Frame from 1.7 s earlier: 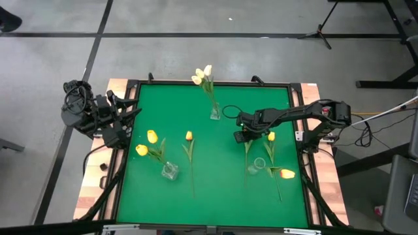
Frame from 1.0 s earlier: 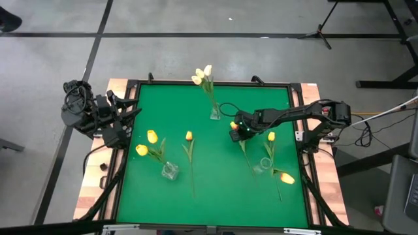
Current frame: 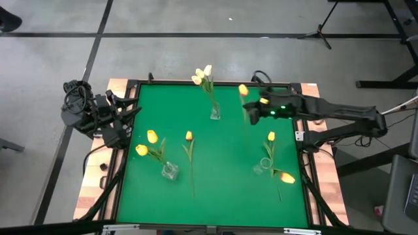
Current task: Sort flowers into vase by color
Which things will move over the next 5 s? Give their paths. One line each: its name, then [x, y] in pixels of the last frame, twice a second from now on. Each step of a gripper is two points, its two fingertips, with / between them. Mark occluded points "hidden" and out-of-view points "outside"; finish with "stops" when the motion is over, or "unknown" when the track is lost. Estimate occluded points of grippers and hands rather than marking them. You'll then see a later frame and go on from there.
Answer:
orange-yellow tulip: [245, 110] [262, 112] [271, 120] [275, 129] [270, 140] [267, 146] [264, 152] [262, 155] stops
robot's right gripper: [244, 106]/[244, 106] [264, 107]/[264, 107] [271, 118]/[271, 117] [276, 127]/[276, 127] [270, 137]/[270, 136] [265, 143]/[265, 142] [265, 150]/[265, 148] [267, 150]/[268, 143] [283, 121]/[285, 119] [282, 132]/[287, 131] [274, 146]/[281, 146]

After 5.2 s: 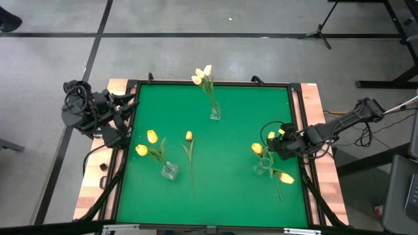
yellow tulip: [273, 160] [273, 160] [273, 160] [273, 160] [271, 152] [268, 137] [264, 111] [253, 80] [230, 94] [206, 108] [194, 123]
robot's right gripper: [271, 144]/[278, 144] [269, 145]/[275, 145] [266, 147]/[273, 147] [267, 147]/[270, 147] [266, 142]/[266, 142] [262, 127]/[262, 127] [261, 101]/[261, 101] [251, 74]/[251, 73] [224, 78]/[224, 78] [199, 97]/[199, 97] [187, 128]/[187, 128]

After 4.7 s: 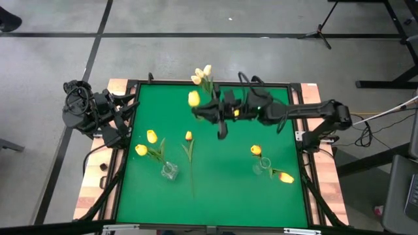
yellow tulip: [197, 114] [193, 129] [189, 144] [179, 150] [173, 151] [171, 152] [170, 147] [168, 149] [164, 149] stops
robot's right gripper: [193, 110]/[193, 109] [184, 135]/[184, 134] [183, 140]/[183, 140] [174, 149]/[174, 148] [170, 150]/[169, 149] [168, 150]/[167, 150] [167, 146]/[167, 145] [165, 147]/[165, 146] [160, 146]/[159, 145] [161, 148]/[158, 141] [163, 149]/[158, 138]

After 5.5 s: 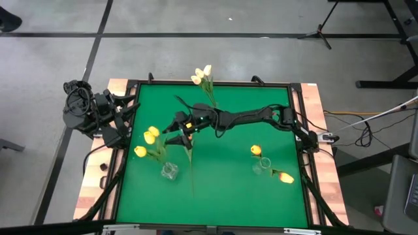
orange-yellow tulip: [190, 157] [190, 157] [190, 157] [190, 157] [190, 157] [195, 152] [198, 144] [195, 134] [199, 113] [232, 97] [262, 93]
robot's right gripper: [165, 143]/[163, 133] [170, 146]/[170, 137] [183, 146]/[186, 137] [186, 142]/[192, 133] [187, 145]/[194, 137] [190, 142]/[194, 138] [192, 141]/[192, 140] [185, 127]/[185, 126] [188, 102]/[188, 102] [220, 80]/[220, 80] [258, 84]/[259, 83]

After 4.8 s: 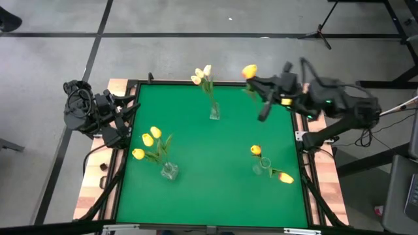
orange-yellow tulip: [252, 87] [272, 103] [281, 120] [277, 128] [272, 126] [271, 126] [283, 118] [302, 113] [301, 130] [287, 121] [283, 131]
robot's right gripper: [247, 79]/[247, 78] [272, 93]/[272, 93] [282, 111]/[282, 110] [277, 120]/[277, 120] [267, 117]/[268, 117] [265, 120]/[265, 120] [278, 110]/[278, 110] [302, 102]/[302, 102] [297, 128]/[297, 128] [285, 110]/[285, 110] [288, 107]/[288, 107]

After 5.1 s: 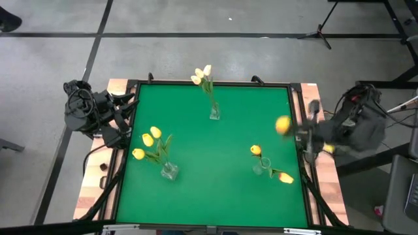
orange-yellow tulip: [283, 134] [279, 133] [294, 121] [304, 114] [294, 122] [286, 132] [279, 138] [272, 144] [269, 148] [265, 150] [264, 150]
robot's right gripper: [283, 125]/[283, 125] [268, 138]/[268, 138] [314, 108]/[314, 108] [306, 107]/[306, 107] [297, 113]/[297, 113] [287, 126]/[287, 126] [279, 132]/[279, 132] [271, 139]/[271, 139] [271, 145]/[270, 142] [269, 151]/[265, 143] [267, 154]/[263, 145]

